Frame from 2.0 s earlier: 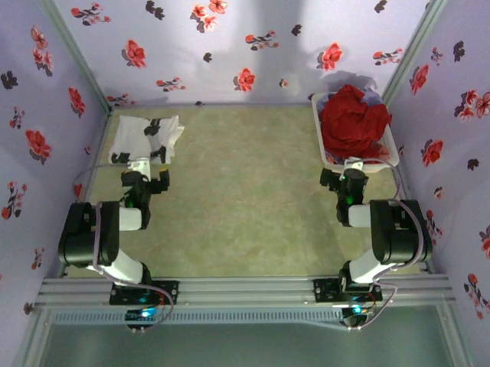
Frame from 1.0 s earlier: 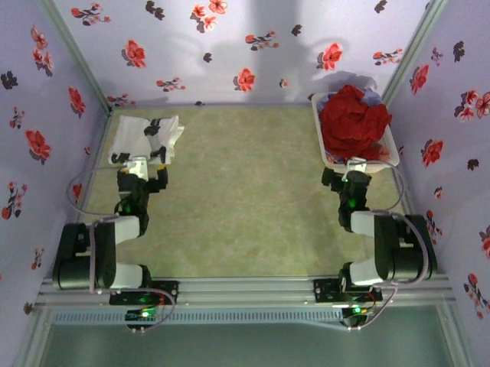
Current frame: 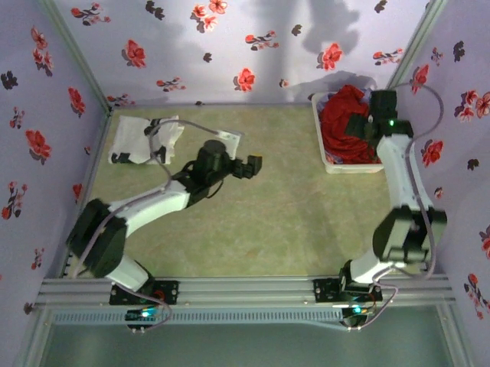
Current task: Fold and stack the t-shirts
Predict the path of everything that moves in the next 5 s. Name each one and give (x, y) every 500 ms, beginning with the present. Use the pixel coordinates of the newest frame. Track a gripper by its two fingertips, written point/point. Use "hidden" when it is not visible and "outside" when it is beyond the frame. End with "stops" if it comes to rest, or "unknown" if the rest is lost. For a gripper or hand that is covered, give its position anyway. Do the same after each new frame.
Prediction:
red t-shirt: (352, 126) (352, 126) (351, 127) (349, 127) (328, 135) (256, 182) (253, 191) (253, 191) (253, 190) (227, 145) (241, 167)
robot's left gripper: (235, 148)/(259, 156) (271, 154)/(294, 160) (271, 158)/(295, 161) (265, 160)/(289, 163) (210, 150)/(234, 146) (166, 168)/(191, 162) (166, 199)/(189, 193) (181, 204)/(197, 200) (192, 197)/(193, 197) (148, 123)/(148, 123) (144, 180)/(145, 180)
robot's right gripper: (354, 129)/(380, 139) (352, 133)/(365, 138) (348, 127)/(350, 128) (346, 115)/(347, 115) (306, 93)/(306, 93) (257, 130)/(258, 130) (263, 156)/(277, 156) (270, 169)/(284, 172) (267, 162)/(268, 163) (287, 104)/(288, 104) (315, 192)/(316, 192)

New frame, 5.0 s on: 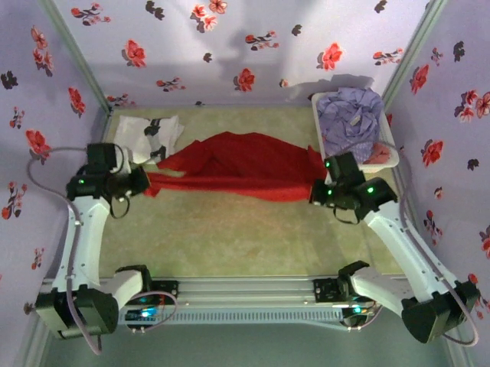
red t-shirt: (241, 167) (241, 178) (239, 183) (231, 171) (222, 158) (194, 142) (236, 168) (250, 183) (250, 185) (250, 185) (238, 184)
robot's left gripper: (145, 182)/(145, 181) (154, 196)/(155, 196) (158, 203)/(159, 202) (159, 202)/(159, 202) (150, 165)/(150, 165) (103, 117)/(104, 117) (223, 184)/(223, 184) (293, 206)/(305, 208) (229, 143)/(246, 143) (242, 148)/(255, 150) (247, 146)/(247, 146)
robot's right gripper: (315, 194)/(315, 194) (294, 200)/(308, 206) (291, 198)/(305, 202) (278, 204)/(288, 206) (274, 161)/(274, 161) (232, 101)/(233, 101) (302, 146)/(317, 152) (332, 149)/(348, 157) (329, 167)/(344, 176) (328, 180)/(343, 188) (324, 177)/(337, 187)

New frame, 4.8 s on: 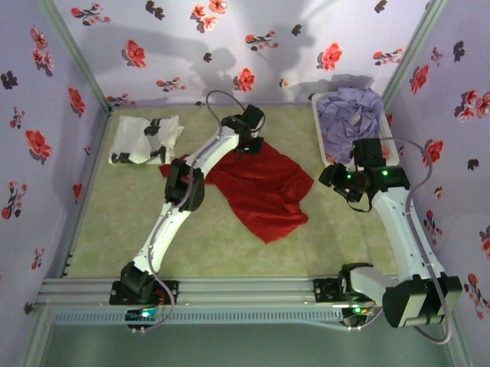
red t-shirt: (250, 185) (220, 182) (191, 179) (185, 178) (185, 178) (185, 178) (195, 183) (208, 190) (221, 196) (229, 206) (234, 209)
robot's left gripper: (252, 150)/(252, 150) (208, 125)/(208, 125) (148, 202)/(148, 201) (152, 204)/(152, 204) (154, 204)/(154, 204) (152, 200)/(153, 200) (153, 201)/(154, 200) (151, 196)/(152, 196) (154, 206)/(154, 206) (167, 241)/(180, 228) (174, 200)/(186, 193)
robot's right gripper: (324, 180)/(337, 189) (317, 177)/(330, 186) (295, 178)/(308, 186) (230, 149)/(242, 153) (197, 165)/(199, 165) (211, 152)/(221, 154) (205, 162)/(209, 163) (216, 153)/(217, 153) (281, 171)/(282, 171) (311, 203)/(312, 203) (320, 206)/(320, 206)

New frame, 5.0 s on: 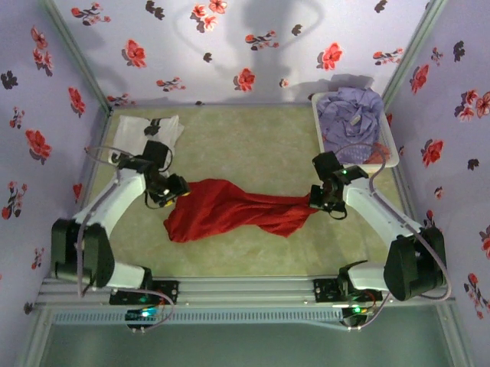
red t-shirt: (234, 209) (234, 209) (234, 195) (233, 186) (232, 198) (232, 199) (232, 200) (232, 200) (238, 200) (240, 203) (240, 204)
robot's left gripper: (174, 200)/(186, 193) (193, 195)/(193, 195) (138, 111)/(138, 111) (157, 188)/(157, 187) (163, 192)/(163, 191) (167, 200)/(167, 200) (168, 200)/(168, 200) (169, 201)/(169, 201) (178, 210)/(178, 209) (175, 228)/(189, 221) (181, 184)/(190, 180)
robot's right gripper: (320, 206)/(320, 206) (317, 195)/(318, 195) (320, 133)/(320, 133) (320, 200)/(322, 201) (305, 186)/(315, 189) (287, 209)/(298, 210) (285, 216)/(292, 216) (295, 216)/(297, 215) (319, 194)/(320, 194) (346, 200)/(346, 201) (343, 202)/(343, 202)

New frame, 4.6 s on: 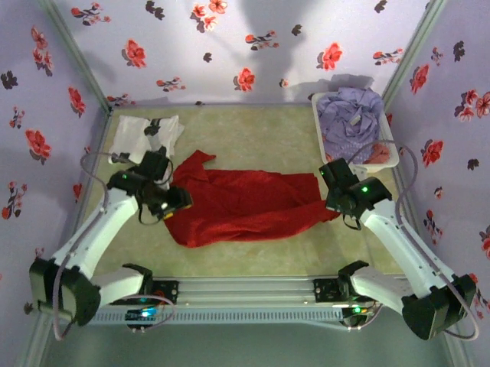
red t-shirt: (240, 204) (240, 204) (240, 204) (240, 204) (239, 203) (234, 197) (230, 190) (233, 140) (231, 135) (214, 145) (211, 165)
robot's left gripper: (175, 212)/(188, 205) (183, 181)/(192, 178) (189, 179)/(195, 177) (184, 178)/(193, 177) (188, 180)/(196, 179) (190, 182)/(190, 182) (168, 137)/(169, 137) (123, 58)/(124, 58) (84, 45)/(85, 45) (20, 52)/(21, 52) (70, 13)/(72, 13)
robot's right gripper: (345, 201)/(345, 201) (342, 202)/(343, 202) (341, 202)/(342, 202) (340, 202)/(341, 203) (340, 203)/(341, 203) (340, 202)/(340, 202) (337, 170)/(338, 170) (344, 101)/(345, 101) (364, 81)/(365, 82) (390, 76)/(391, 76) (365, 71)/(366, 71)

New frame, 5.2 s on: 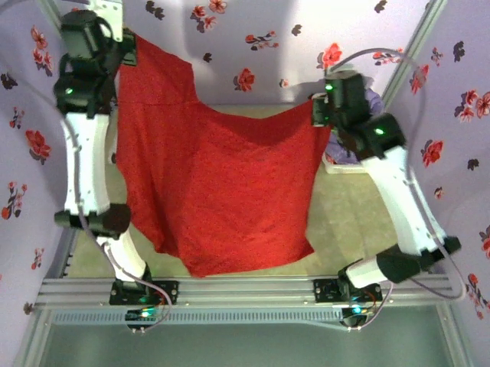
red t-shirt: (215, 174) (219, 153) (222, 132) (214, 132) (199, 146) (201, 155) (215, 161) (220, 173) (222, 177) stops
robot's left gripper: (117, 28)/(118, 28) (146, 72)/(147, 72) (114, 38)/(115, 38) (33, 25)/(34, 25) outside outside (117, 24)/(117, 24) (156, 73)/(157, 73) (120, 74)/(148, 69) (122, 166)/(149, 159) (137, 217)/(162, 207)
robot's right gripper: (327, 101)/(328, 101) (313, 122)/(314, 122) (337, 90)/(338, 90) (356, 85)/(357, 85) (395, 93)/(396, 93) (391, 84)/(392, 84) (322, 93)/(323, 93) (303, 107)/(310, 107) (310, 99)/(332, 99) (324, 193)/(341, 199) (314, 225)/(323, 229)

